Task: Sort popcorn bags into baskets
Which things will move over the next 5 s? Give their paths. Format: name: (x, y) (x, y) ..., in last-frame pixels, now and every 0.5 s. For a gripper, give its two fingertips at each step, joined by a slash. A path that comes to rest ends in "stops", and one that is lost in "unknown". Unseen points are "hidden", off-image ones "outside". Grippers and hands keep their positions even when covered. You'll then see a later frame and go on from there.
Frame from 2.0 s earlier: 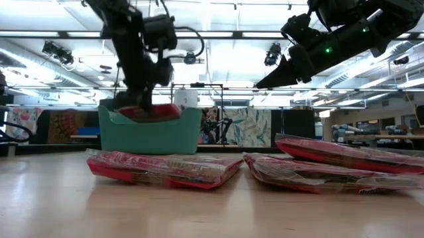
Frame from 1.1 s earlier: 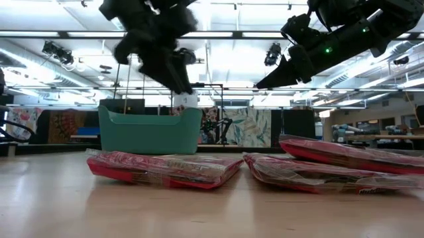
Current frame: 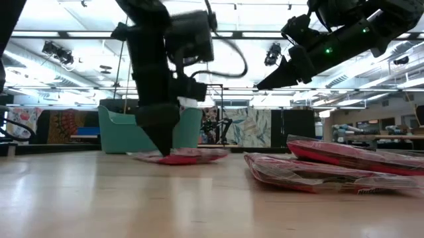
red wrapped popcorn bag: (180, 156) (169, 155) (170, 155) (171, 155) (169, 153) (163, 115) (157, 92) (152, 105) (151, 116) (151, 123) (151, 125)
robot's left gripper: (164, 157)/(164, 163) (165, 127)/(160, 130) (154, 140)/(138, 155) (159, 147)/(144, 163) (150, 159)/(149, 160) (149, 108)/(148, 108) (144, 64)/(144, 64) (145, 97)/(145, 97) (148, 110)/(148, 110) (153, 116)/(153, 119) (187, 98)/(187, 99)

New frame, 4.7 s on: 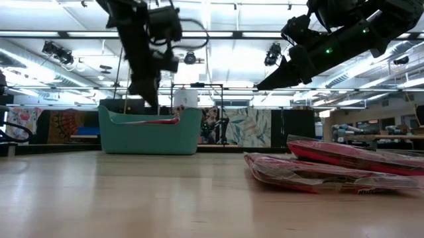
red wrapped popcorn bag: (331, 175) (331, 175) (331, 175) (331, 175) (240, 164) (202, 161) (171, 158) (171, 158) (171, 158) (174, 157) (177, 143)
red wrapped popcorn bag: (360, 157) (360, 157) (360, 157) (360, 157) (319, 163) (316, 163) stops
robot's left gripper: (159, 106)/(158, 109) (198, 111)/(196, 112) (253, 131)/(252, 130) (287, 150)/(289, 149) (219, 160)/(220, 163) (167, 142)/(167, 146) (157, 123)/(151, 128) (142, 140)/(134, 146) (153, 145)/(132, 158) (156, 153)/(138, 163) (151, 158)/(149, 159)
robot's right gripper: (258, 88)/(259, 88) (258, 88)/(259, 88) (272, 101)/(274, 100) (294, 78)/(294, 78) (298, 78)/(297, 79) (299, 79)/(298, 80) (299, 79)/(298, 80) (296, 73)/(295, 74) stops

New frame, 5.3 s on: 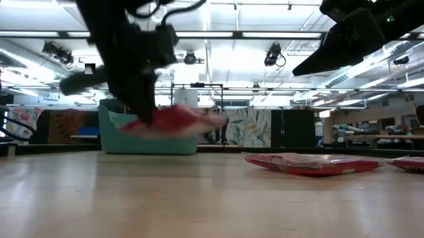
red wrapped popcorn bag: (172, 123) (162, 113) (151, 104) (151, 118) stops
red wrapped popcorn bag: (314, 164) (314, 164) (314, 164) (314, 164) (314, 164) (314, 164) (314, 164) (314, 164) (306, 162) (208, 159) (176, 158)
robot's left gripper: (155, 122)/(153, 123) (156, 71)/(156, 72) (152, 101)/(152, 101) (154, 119)/(154, 119) (157, 112)/(155, 117) (189, 86)/(189, 91) (236, 79)/(236, 82) (292, 97)/(295, 94) (282, 166)/(286, 168) (173, 159)/(170, 160) (190, 117)/(196, 118)
robot's right gripper: (295, 72)/(294, 74) (295, 71)/(294, 73) (294, 71)/(293, 72) (294, 71)/(293, 72) (295, 72)/(294, 73) (294, 70)/(293, 72) (294, 69)/(293, 71) (301, 80)/(299, 80) (304, 63)/(302, 64) stops

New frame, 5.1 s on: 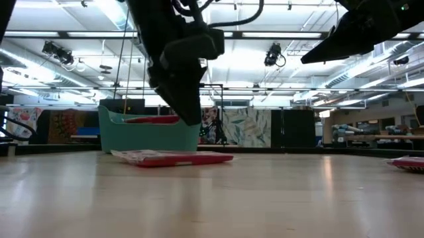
red wrapped popcorn bag: (174, 158) (173, 158) (169, 157) (160, 157) (160, 157) (157, 151) (152, 141) (146, 130) (147, 83) (153, 100) (151, 113)
robot's left gripper: (192, 124)/(198, 124) (168, 156)/(175, 160) (161, 154)/(152, 160) (171, 132)/(167, 137) (168, 140)/(164, 153) (168, 150)/(160, 166) (166, 155)/(162, 163) (148, 120)/(148, 121) (151, 66)/(151, 66) (155, 98)/(155, 98) (155, 110)/(155, 112)

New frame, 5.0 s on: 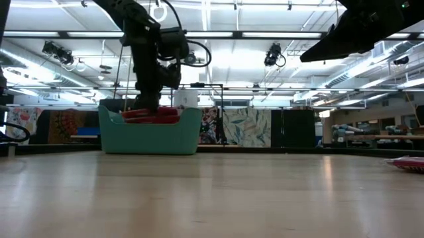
red wrapped popcorn bag: (415, 164) (415, 164) (415, 164) (415, 164) (405, 165) (358, 167) (350, 167) (310, 168) (269, 166) (227, 160) (219, 159)
robot's left gripper: (155, 110)/(155, 112) (180, 91)/(180, 94) (187, 100)/(186, 103) (162, 100)/(161, 103) (159, 83)/(157, 84) (168, 74)/(166, 74) (168, 75)/(167, 75) (176, 71)/(174, 71) (179, 83)/(177, 83) (162, 66)/(159, 64) (184, 97)/(183, 96)
robot's right gripper: (304, 57)/(302, 59) (312, 60)/(308, 64) (384, 107)/(373, 109) outside (375, 168)/(370, 167) (306, 97)/(302, 99) (377, 158)/(372, 157) (266, 96)/(262, 98) (358, 144)/(350, 145) (232, 148)/(232, 147) (261, 111)/(261, 111)

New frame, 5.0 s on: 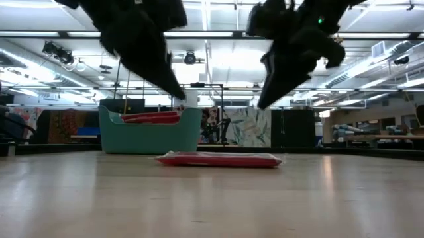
red wrapped popcorn bag: (219, 159) (219, 159) (213, 159) (202, 151) (189, 133) (170, 83) (156, 89) (150, 110) stops
robot's left gripper: (184, 97)/(183, 96) (224, 129)/(228, 133) (221, 161)/(222, 173) (212, 169)/(212, 170) (202, 121)/(202, 121) (177, 58)/(177, 58) (163, 79)/(163, 79) (158, 108)/(158, 109) (158, 96)/(159, 99) (160, 76)/(160, 75) (156, 81)/(156, 81)
robot's right gripper: (261, 111)/(261, 111) (284, 79)/(283, 79) (287, 69)/(286, 70) (291, 75)/(291, 75) (294, 74)/(293, 74) (293, 73)/(292, 73) (293, 72)/(292, 73) (293, 72)/(292, 73) (295, 73)/(294, 74) (315, 68)/(315, 68) (328, 66)/(328, 67)

